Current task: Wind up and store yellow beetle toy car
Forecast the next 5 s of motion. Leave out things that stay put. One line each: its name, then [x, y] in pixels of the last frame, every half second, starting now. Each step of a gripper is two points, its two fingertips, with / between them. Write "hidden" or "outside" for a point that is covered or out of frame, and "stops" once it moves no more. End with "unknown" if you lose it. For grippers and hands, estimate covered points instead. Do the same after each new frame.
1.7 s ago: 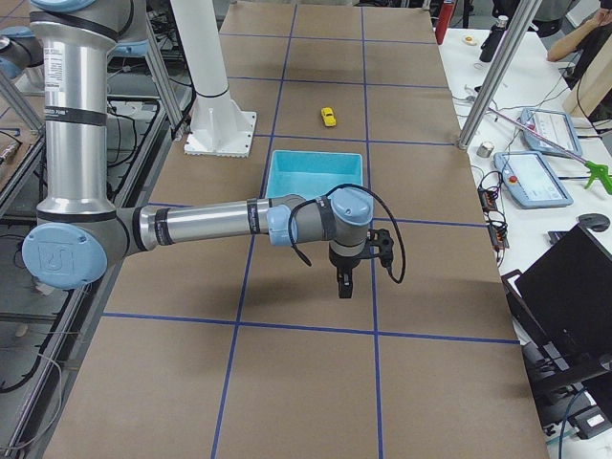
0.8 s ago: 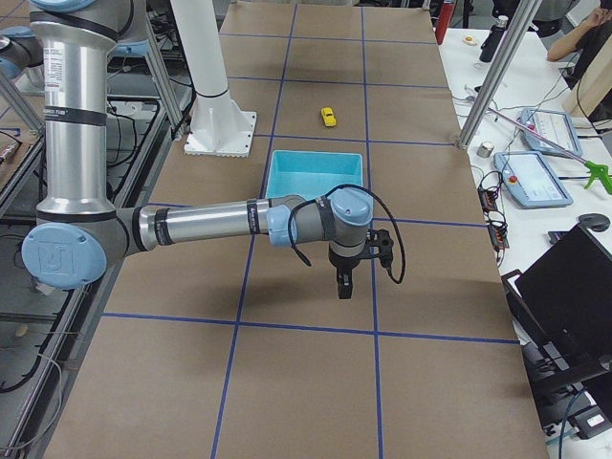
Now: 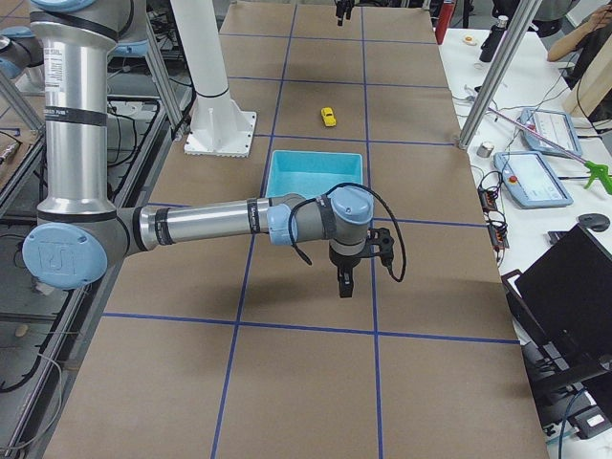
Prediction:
robot's left gripper: [349, 22]/[341, 28] [344, 60]/[329, 64] [337, 83]/[319, 85] [338, 87]/[319, 88] [341, 94]/[323, 96] [342, 109]/[325, 111] [340, 117]/[323, 119] [342, 118]/[325, 121] [339, 121]/[323, 123] [335, 121]/[325, 122] [335, 112]/[324, 113]

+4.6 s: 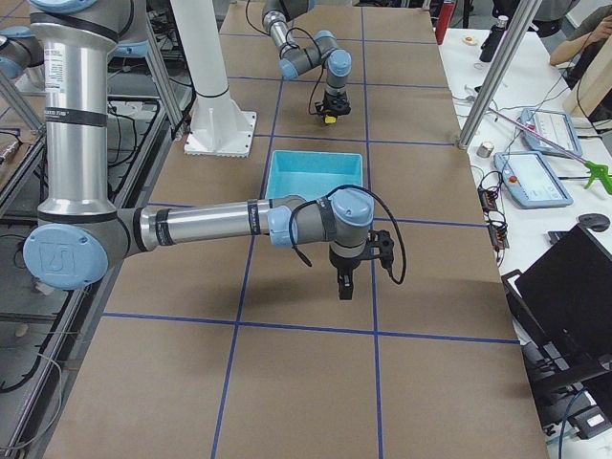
yellow beetle toy car: [329, 114] [330, 103] [331, 92] [333, 81] [332, 82] [332, 84] [332, 86] [332, 86] [332, 86] stops
robot's left gripper: [336, 119]/[325, 120] [335, 107]/[325, 108] [339, 91]/[328, 91] [339, 88]/[328, 87] [338, 88]/[328, 87] [339, 91]/[329, 90] [338, 92]/[328, 91] [338, 92]/[328, 92] [338, 92]/[328, 91] stops

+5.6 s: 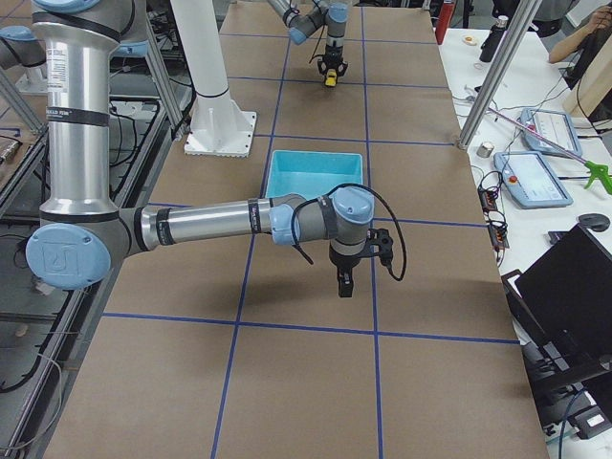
yellow beetle toy car: [331, 77] [331, 75] [330, 72] [330, 68] [329, 65] [329, 61] [329, 59] [331, 55] [335, 50] [341, 48] [349, 56]
robot's left gripper: [336, 85]/[326, 83] [335, 83]/[326, 82] [335, 79]/[326, 78] [334, 75]/[325, 74] [334, 72]/[325, 71] [334, 69]/[325, 67] [333, 67]/[324, 65] [335, 63]/[326, 61] [336, 59]/[327, 58] [347, 53]/[338, 52] [354, 67]/[343, 66]

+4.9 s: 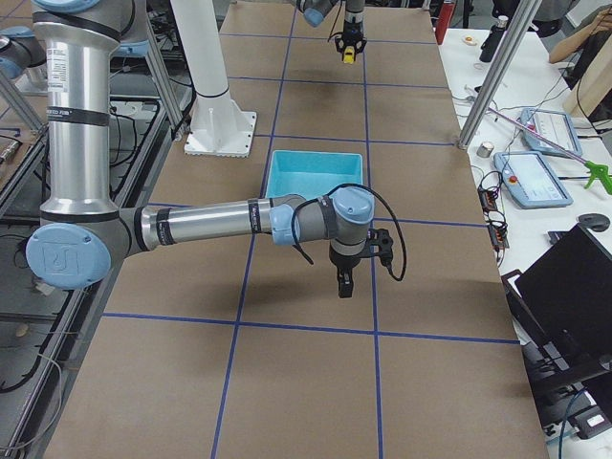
yellow beetle toy car: [349, 54] [348, 62] [347, 70] [346, 78] [345, 79] [344, 80] [344, 80] [343, 80] stops
robot's left gripper: [354, 63]/[344, 62] [354, 82]/[344, 81] [356, 85]/[346, 85] [353, 85]/[343, 85] [350, 86]/[341, 85] [350, 87]/[340, 86] [350, 87]/[340, 86] [348, 87]/[339, 86] stops

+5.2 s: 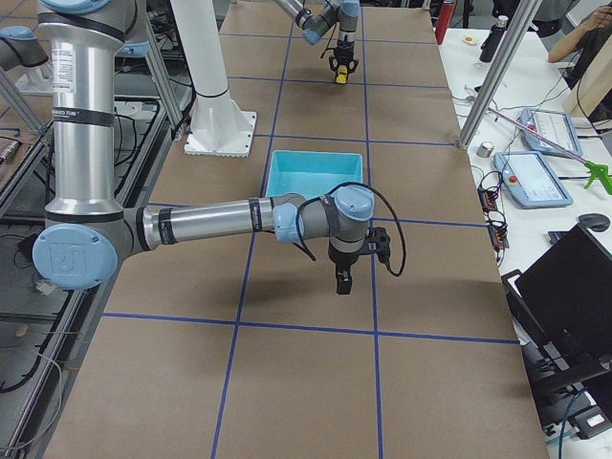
yellow beetle toy car: [341, 75] [341, 73] [341, 72] [341, 70] [342, 70] [338, 86] [328, 117] [315, 154] stops
robot's left gripper: [347, 82]/[337, 81] [346, 81]/[337, 80] [347, 80]/[337, 78] [347, 77]/[338, 76] [346, 76]/[337, 75] [356, 67]/[339, 66] [363, 55]/[346, 55] [368, 31]/[354, 36] [362, 6]/[358, 14] outside/[346, 1] outside
robot's right gripper: [336, 263]/[340, 292] [336, 263]/[340, 292] [336, 263]/[340, 292] [337, 263]/[340, 292] [337, 263]/[340, 292] [337, 263]/[340, 292] [337, 263]/[340, 292] [335, 263]/[339, 292] [336, 262]/[339, 291] [348, 216]/[355, 242] [349, 135]/[358, 156]

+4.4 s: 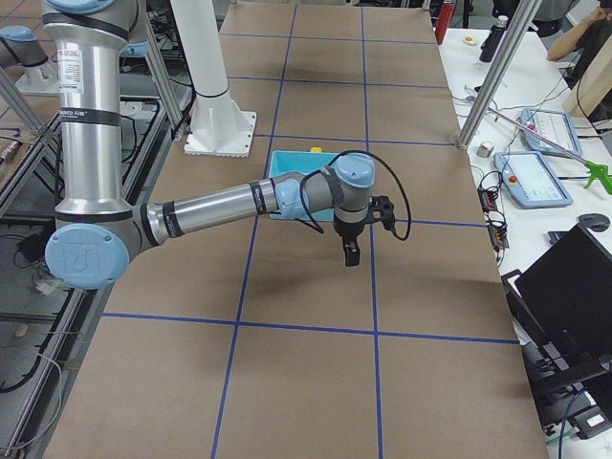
robot's right gripper: [343, 236]/[349, 264] [352, 152]/[360, 175] [330, 112]/[345, 127] [314, 110]/[337, 115] [310, 129]/[332, 131] [303, 140]/[324, 141] [302, 145]/[323, 145] [304, 148]/[325, 149] [305, 151]/[326, 152] [304, 153]/[326, 154] [307, 155]/[321, 155]

